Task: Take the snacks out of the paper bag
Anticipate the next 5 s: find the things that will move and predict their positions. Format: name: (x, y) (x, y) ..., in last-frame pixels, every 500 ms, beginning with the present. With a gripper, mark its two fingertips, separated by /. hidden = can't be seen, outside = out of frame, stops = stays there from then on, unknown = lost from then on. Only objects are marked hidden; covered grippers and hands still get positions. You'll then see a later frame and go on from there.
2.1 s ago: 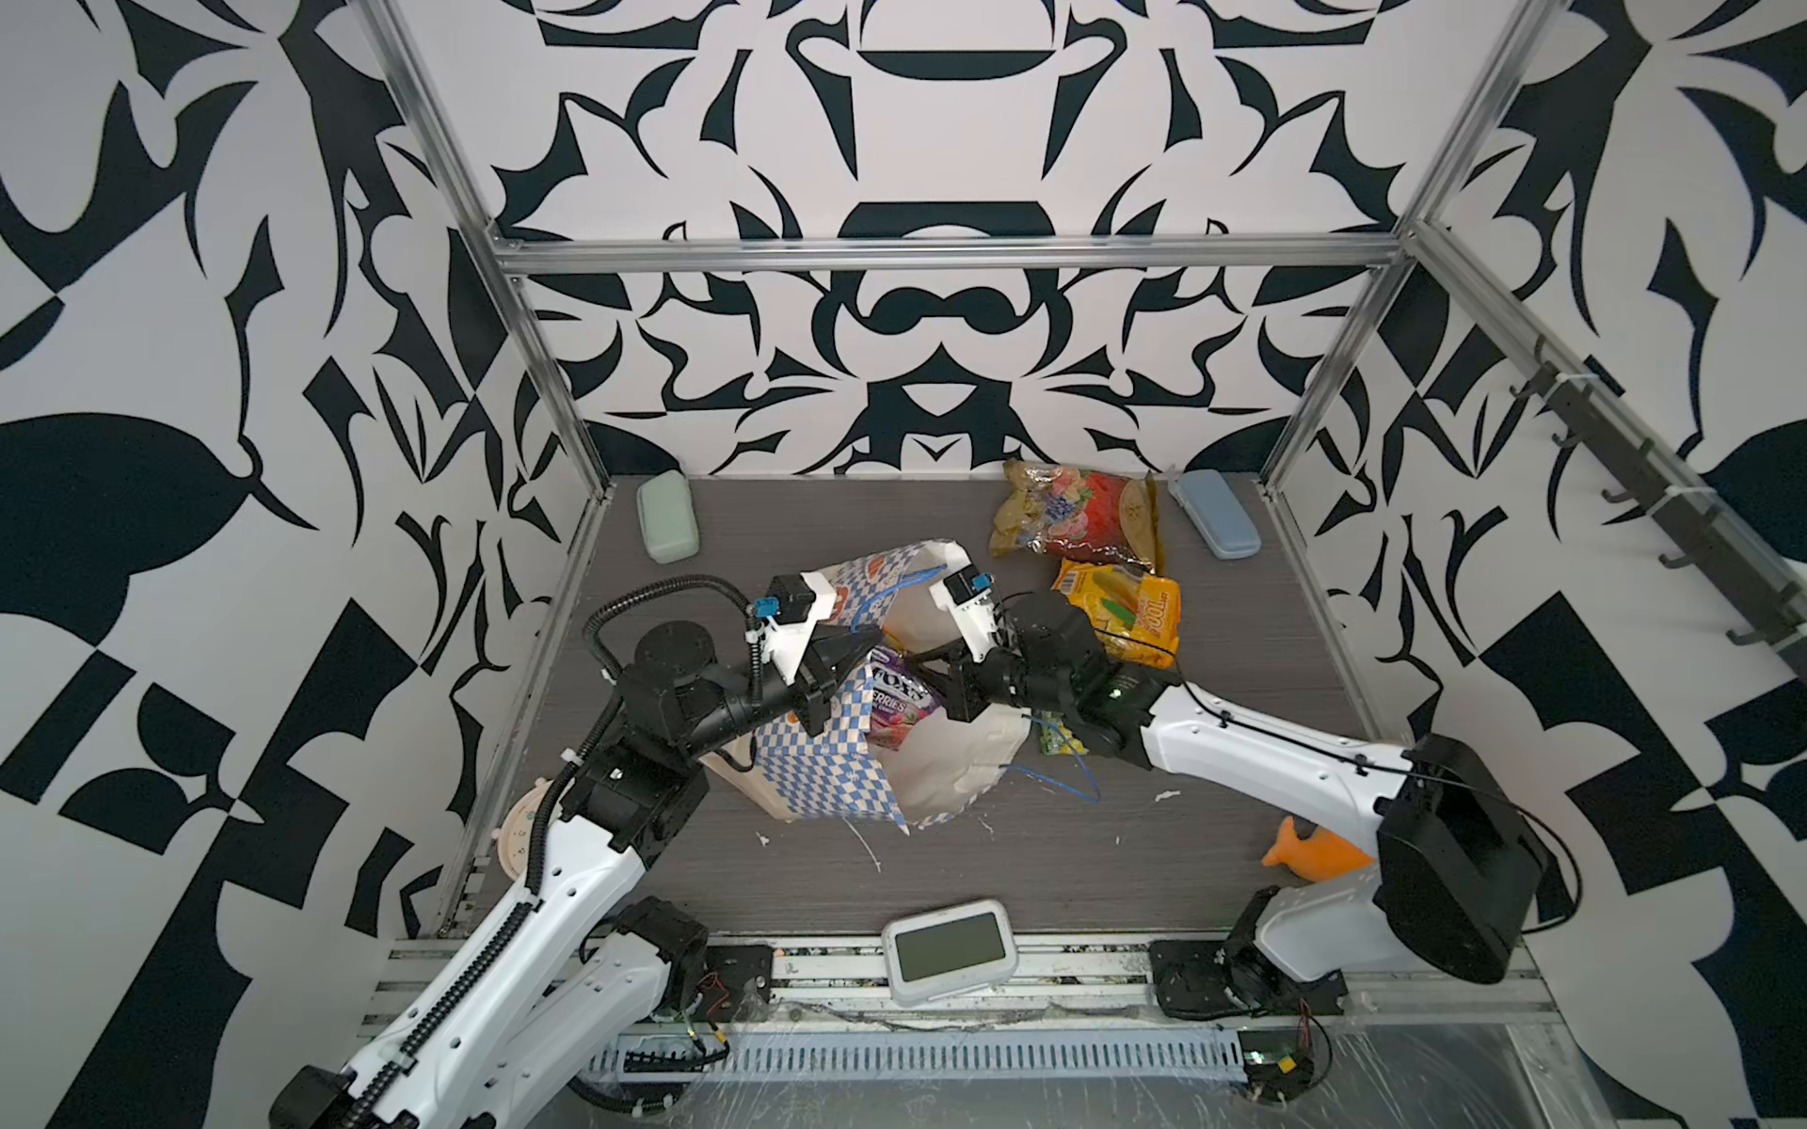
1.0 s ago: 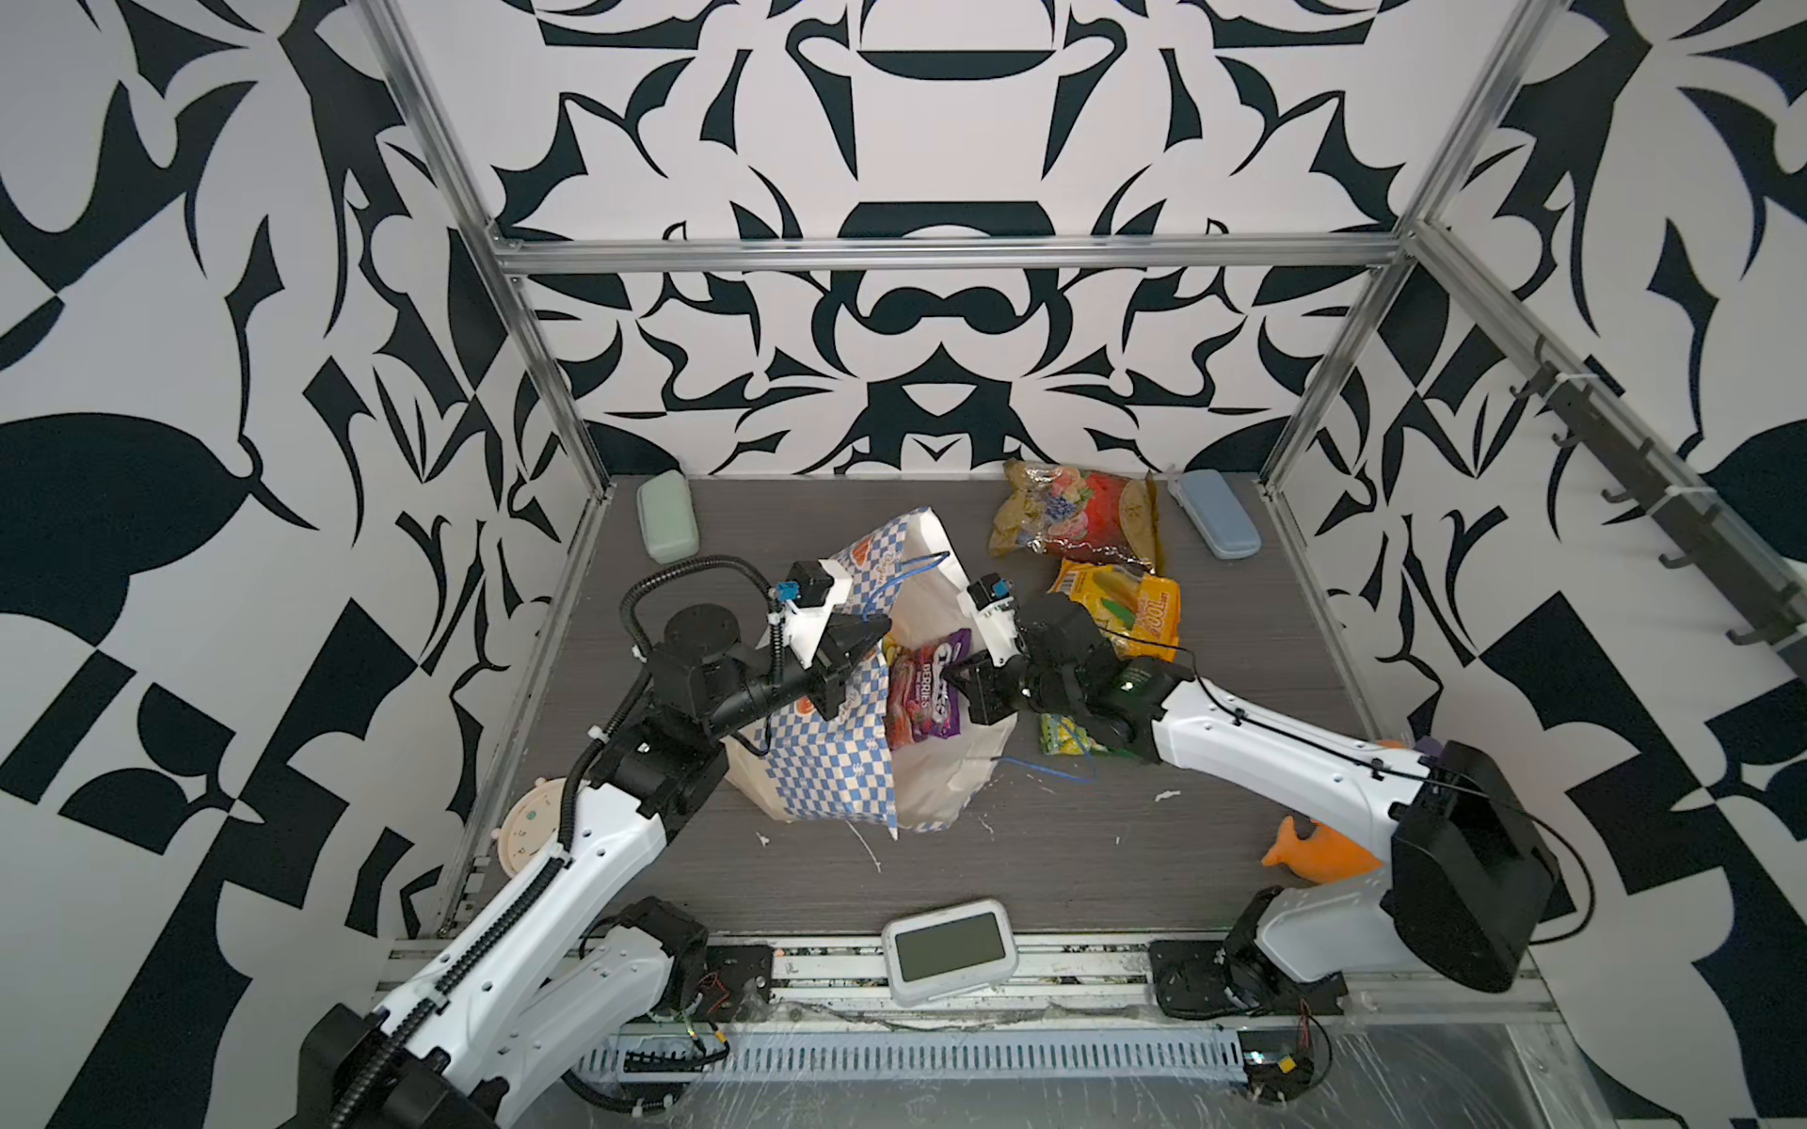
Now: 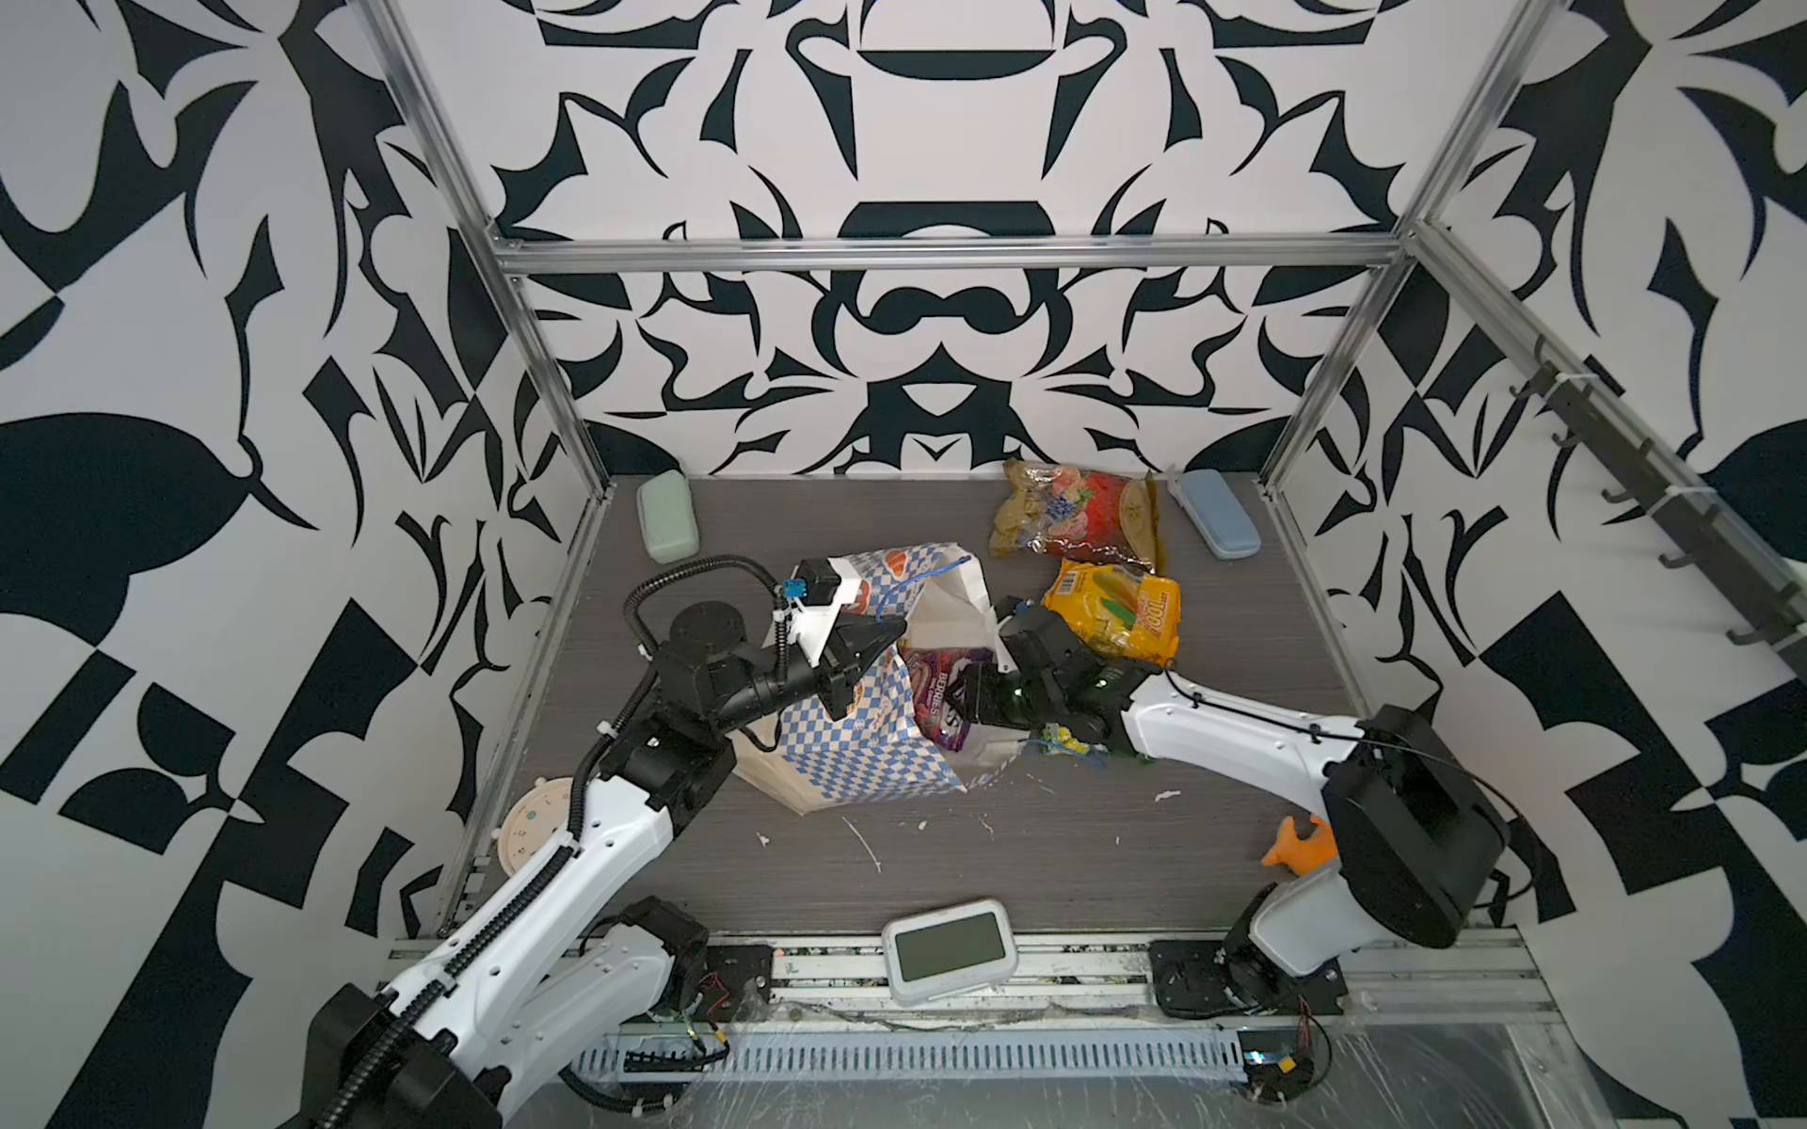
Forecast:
purple Fox's candy packet: (946, 694) (937, 686) (937, 624) (1065, 547) (1240, 578) (1258, 615) (1245, 593) (1228, 587) (1214, 590) (1216, 612) (1214, 610)
robot's right gripper: (947, 696)/(974, 701) (946, 686)/(946, 686) (945, 625)/(946, 625) (1067, 544)/(1067, 544) (1314, 561)/(1315, 561) (1282, 571)/(1282, 571) (1272, 572)/(1273, 572) (1259, 573)/(1259, 573) (1242, 574)/(1247, 594) (1236, 601)/(1246, 622) (1217, 625)/(1233, 651)

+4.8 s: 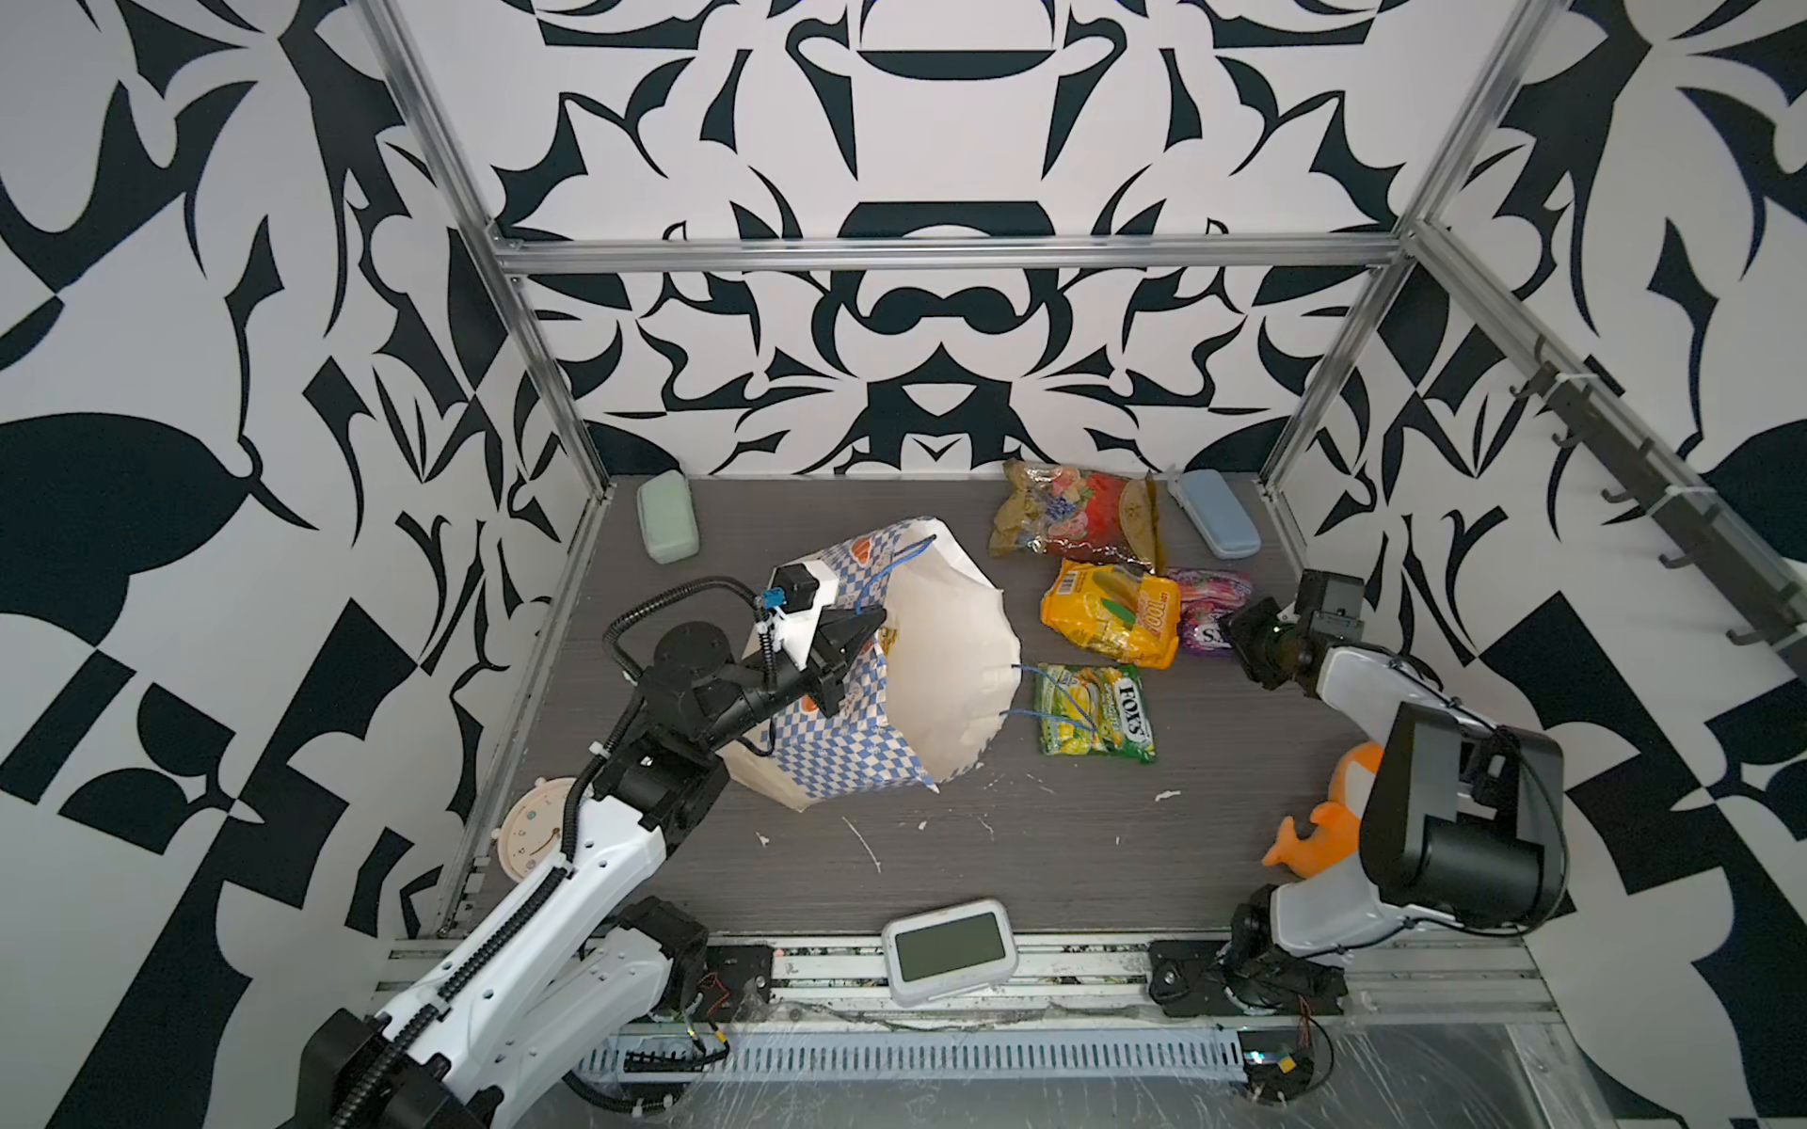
robot's right gripper: (1220, 620)/(1234, 644) (1216, 628)/(1232, 653) (1183, 561)/(1206, 570) (1015, 621)/(1018, 619) (892, 760)/(893, 759) (836, 806)/(836, 804) (912, 683)/(921, 674) (851, 682)/(877, 661) (834, 627)/(866, 606) (816, 621)/(833, 608) (823, 626)/(823, 626)

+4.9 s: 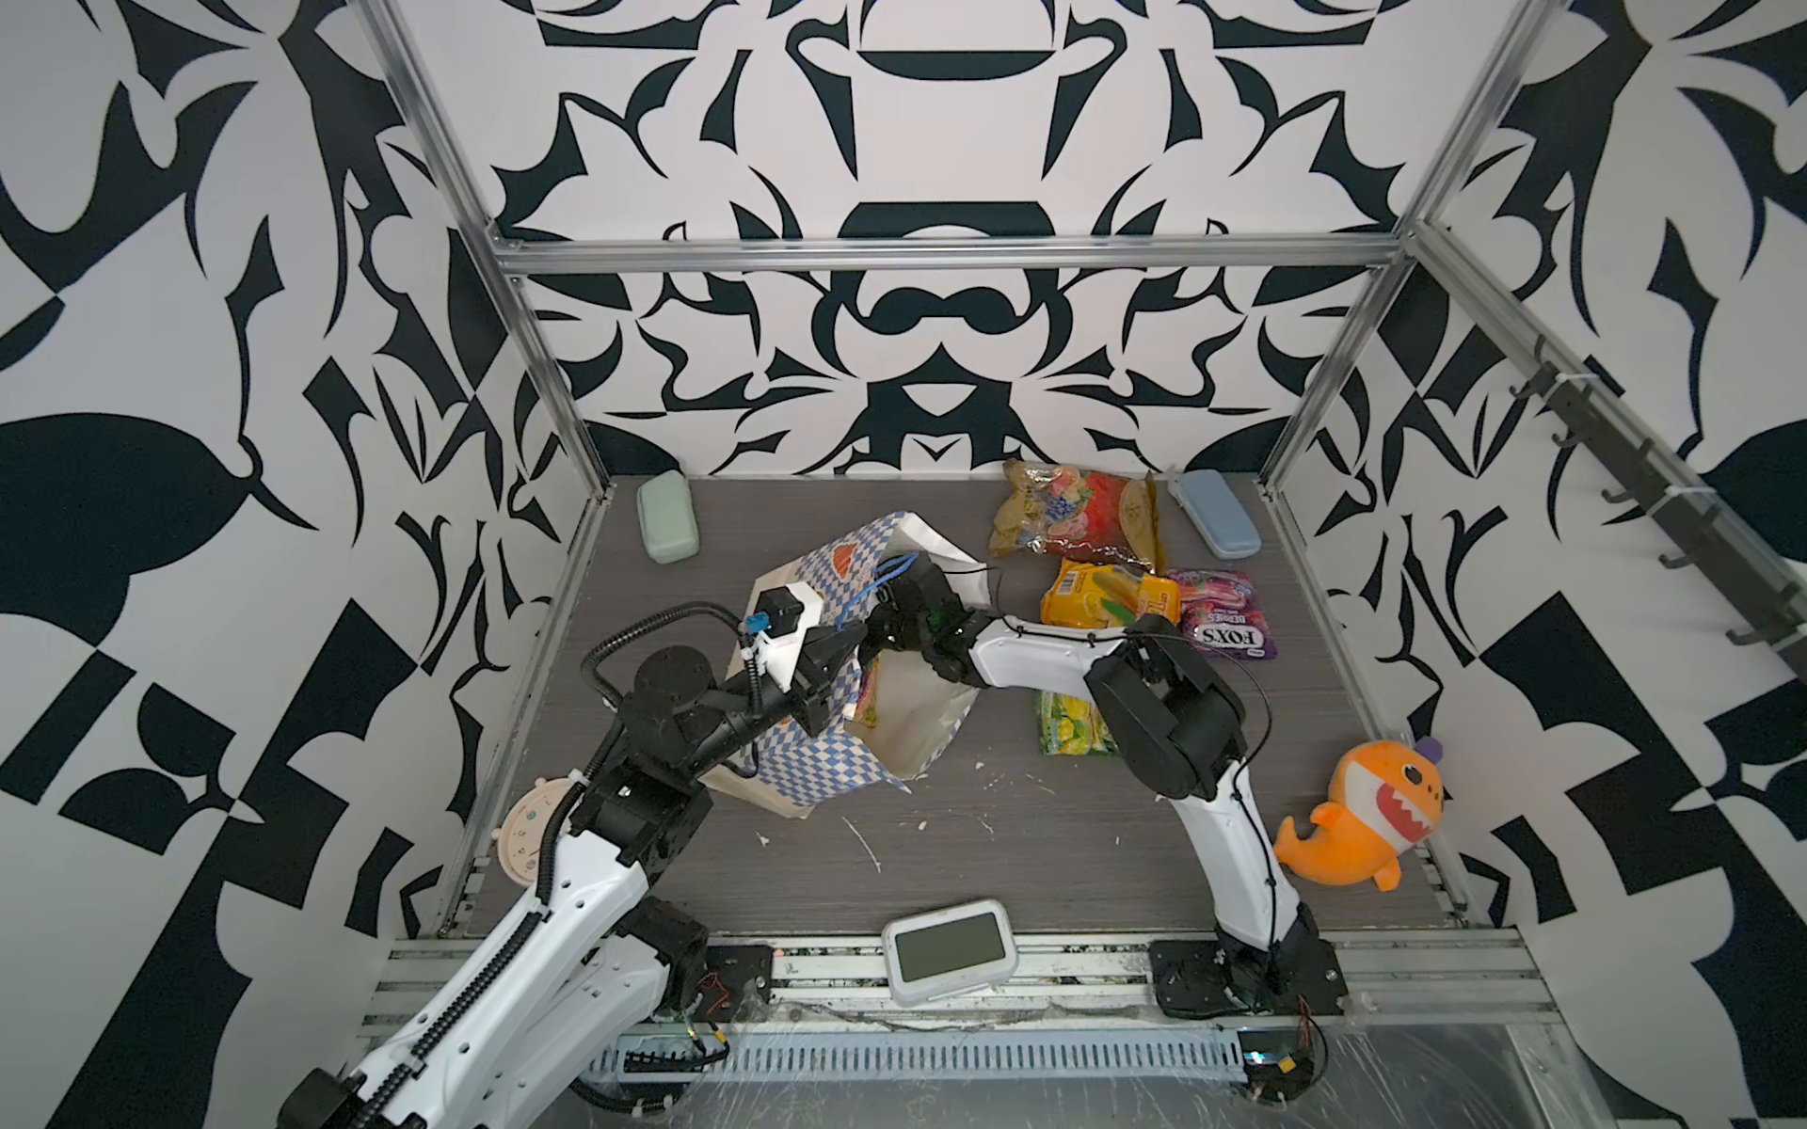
blue checkered paper bag: (850, 669) (853, 671) (855, 672) (852, 680) (849, 699) (855, 697) (853, 694) (853, 692) (850, 692) (863, 694) (893, 701)
orange Fox's candy packet: (853, 694) (857, 690) (860, 689) (857, 699) (865, 703) (867, 727) (870, 730) (870, 725) (868, 724) hidden hidden
robot's left gripper: (865, 628)/(866, 629) (866, 627)/(866, 628) (865, 627)/(866, 628) (869, 637)/(870, 638) (871, 644)/(872, 646) (877, 654)/(878, 655) (875, 653)/(876, 654) (867, 653)/(868, 654) (862, 650)/(863, 651) (878, 654)/(879, 655) (974, 665)/(974, 666)
robot's right gripper: (818, 622)/(818, 622) (838, 625)/(838, 625) (863, 618)/(864, 618) (839, 722)/(841, 718) (832, 752)/(840, 739) (848, 663)/(879, 635) (816, 663)/(850, 635) (820, 660)/(821, 660) (837, 660)/(837, 660) (883, 651)/(883, 651) (941, 709)/(941, 708)

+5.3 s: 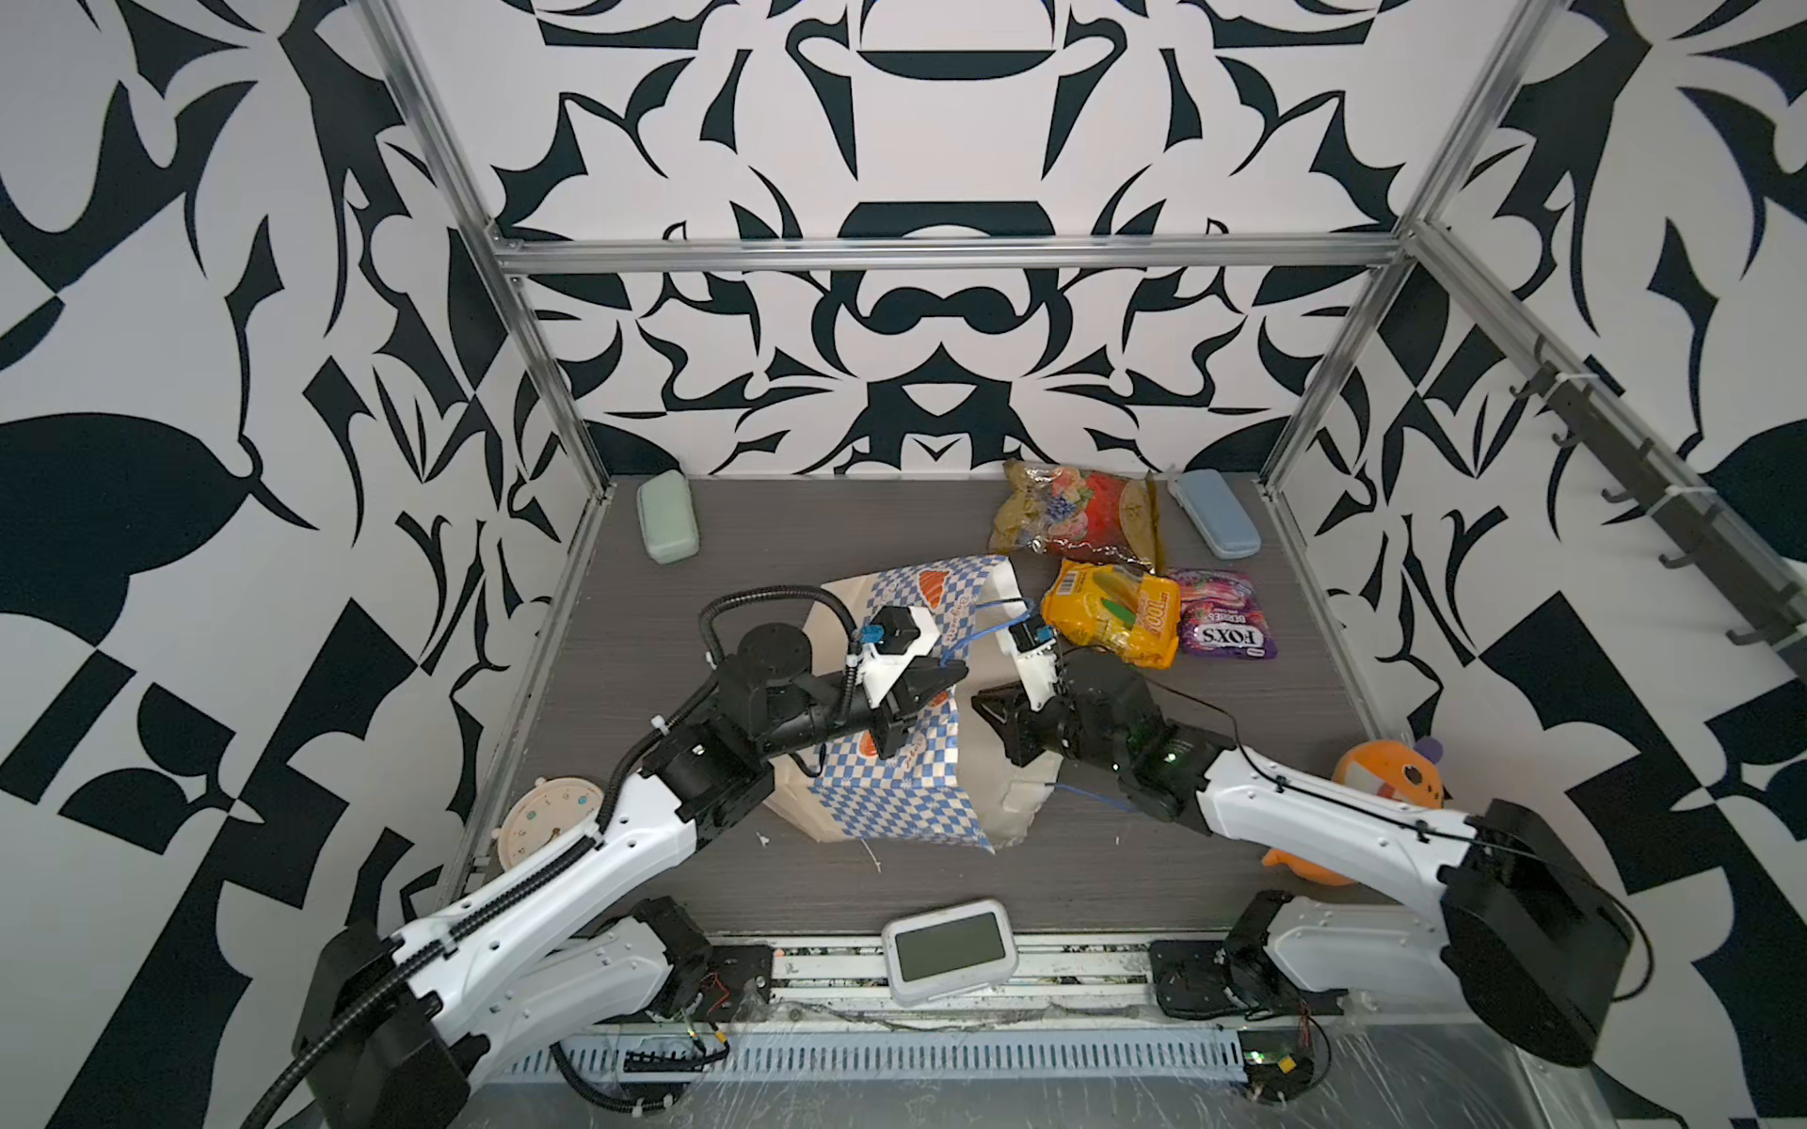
blue checkered paper bag: (912, 706) (901, 711) (896, 724) (885, 718) (867, 721) (848, 714) (832, 708) stops
robot's left gripper: (965, 669)/(965, 670) (926, 707)/(927, 708) (912, 704)/(912, 706) (919, 704)/(919, 705) (912, 700)/(912, 701) (897, 687)/(898, 688) (881, 683)/(882, 684) stops
robot's right gripper: (971, 703)/(978, 699) (916, 761)/(927, 750) (877, 802)/(891, 782) (864, 701)/(900, 674) (835, 691)/(876, 662) (822, 690)/(822, 689) (844, 692)/(844, 692) (872, 702)/(874, 700) (856, 739)/(865, 725) (789, 706)/(820, 662) (773, 657)/(794, 635)

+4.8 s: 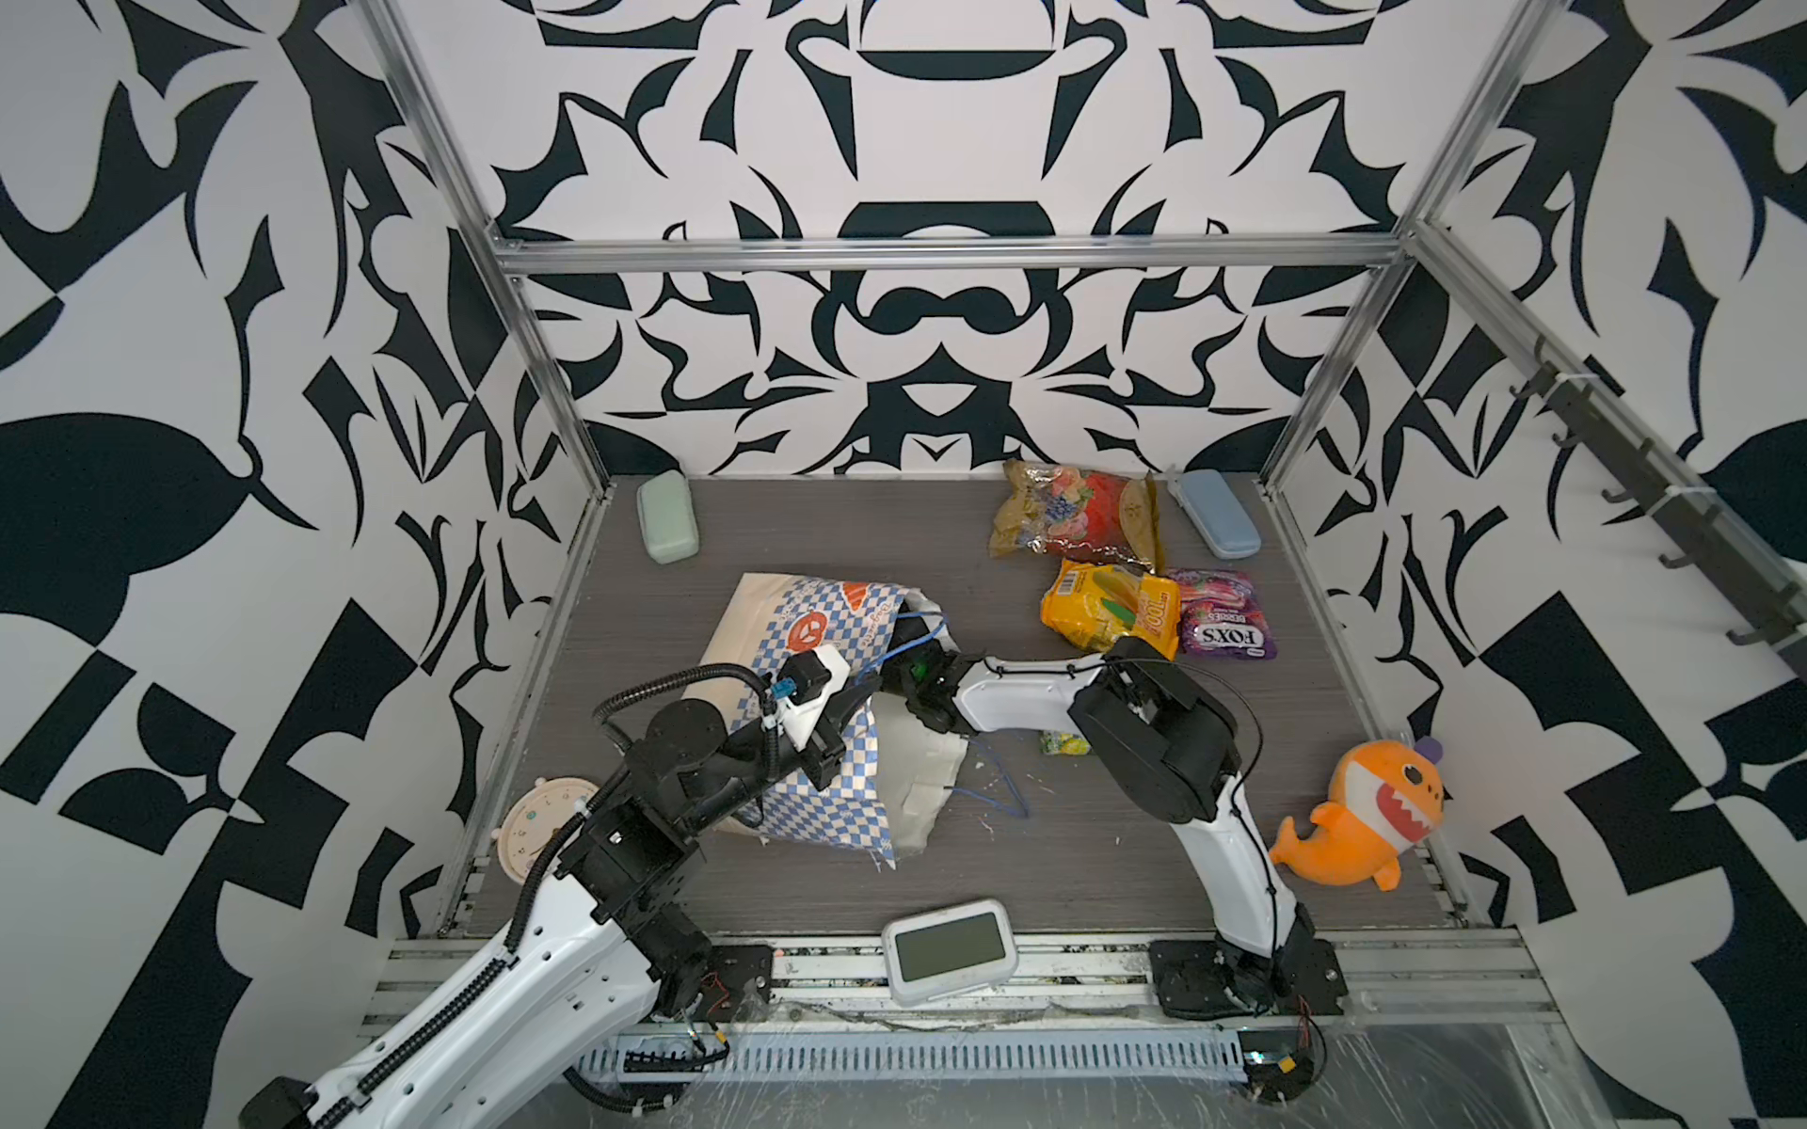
blue checkered paper bag: (827, 711) (812, 711) (801, 714) (799, 717) (799, 717) (797, 716) (794, 714) (787, 723) (785, 723) (783, 717) (791, 681)
robot's left gripper: (881, 680)/(882, 680) (870, 675)/(871, 676) (867, 678)/(868, 680) (855, 680)/(856, 681) (856, 682)/(857, 683) (868, 683)/(869, 683) (866, 681)/(866, 682) (862, 680)/(863, 681) (855, 675)/(856, 675) (859, 676)/(859, 676) (873, 613)/(873, 614)
robot's right gripper: (779, 671)/(814, 628) (782, 658)/(782, 658) (814, 693)/(814, 693) (833, 724)/(833, 724) (834, 732)/(847, 714) (795, 671)/(828, 647) (761, 680)/(779, 665) (767, 709)/(767, 709) (808, 703)/(808, 703) (849, 710)/(849, 710) (828, 801)/(828, 801)

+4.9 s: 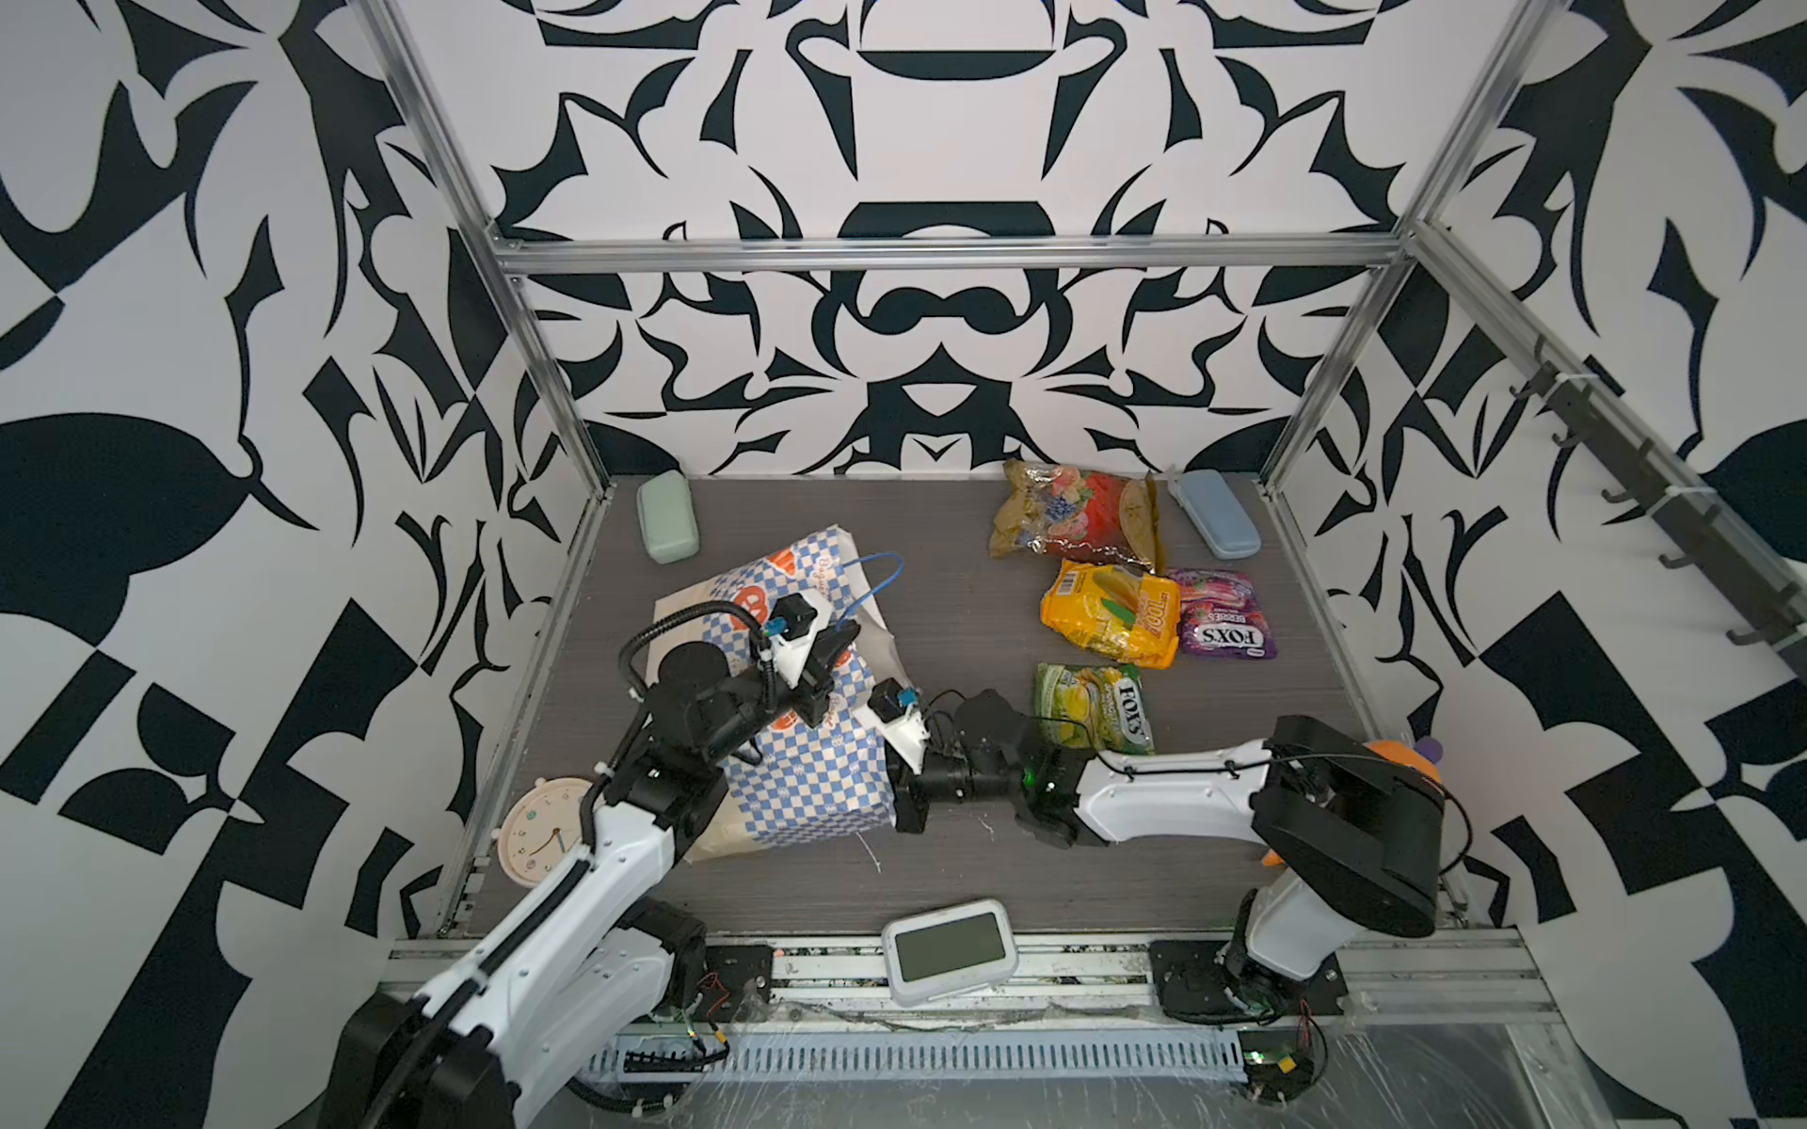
blue checkered paper bag: (776, 694) (851, 630) (878, 645) (900, 644) (902, 636) (897, 632) (892, 629) stops
orange Fox's candy packet: hidden (903, 644) (908, 680) (916, 686) (920, 680) (914, 674) (907, 673) stops
robot's left gripper: (856, 625)/(857, 625) (901, 560)/(902, 561) (880, 609)/(880, 610) (905, 636)/(906, 637) (911, 615)/(911, 616) (912, 615)/(913, 616) (905, 610)/(905, 610) (901, 606)/(902, 607) (907, 610)/(908, 610) (907, 617)/(908, 617) (902, 626)/(903, 626)
robot's right gripper: (833, 783)/(834, 782) (852, 759)/(852, 759) (928, 696)/(943, 687) (958, 680)/(985, 677) (956, 693)/(980, 698) (941, 693)/(944, 694) (939, 687)/(939, 687) (959, 680)/(967, 684) (943, 709)/(960, 719) (911, 717)/(924, 728) (915, 694)/(922, 700)

